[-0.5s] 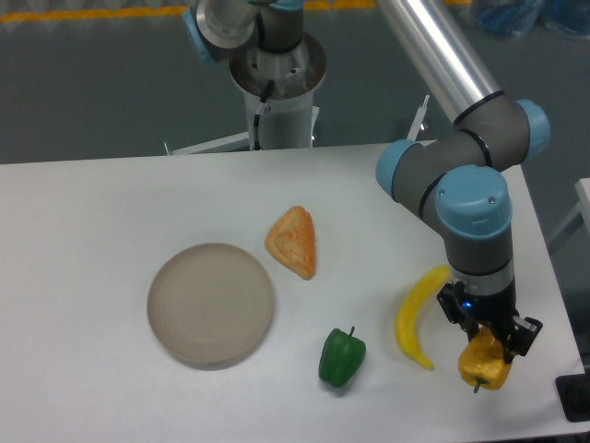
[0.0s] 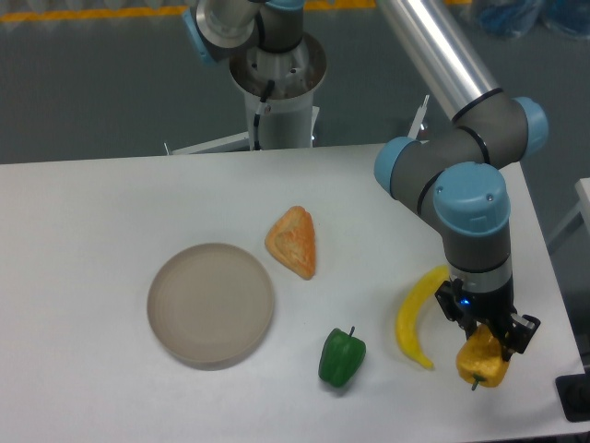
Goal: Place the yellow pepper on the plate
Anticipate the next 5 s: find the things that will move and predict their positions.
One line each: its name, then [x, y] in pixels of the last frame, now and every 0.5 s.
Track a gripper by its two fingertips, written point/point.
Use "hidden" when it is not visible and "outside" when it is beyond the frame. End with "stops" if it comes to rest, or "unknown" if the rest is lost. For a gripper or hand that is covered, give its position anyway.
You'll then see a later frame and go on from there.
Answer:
yellow pepper: [483, 356] [421, 328] [360, 299] [304, 286] [257, 292] [218, 298] stops
gripper: [500, 353]/[481, 344] [491, 349]/[471, 340] [401, 290]/[380, 283] [306, 277]/[287, 272] [249, 288]/[231, 283] [230, 293]/[213, 287] [227, 296]/[211, 289] [226, 297]/[209, 290] [226, 297]/[208, 289] [232, 297]/[204, 285] [241, 299]/[196, 280]

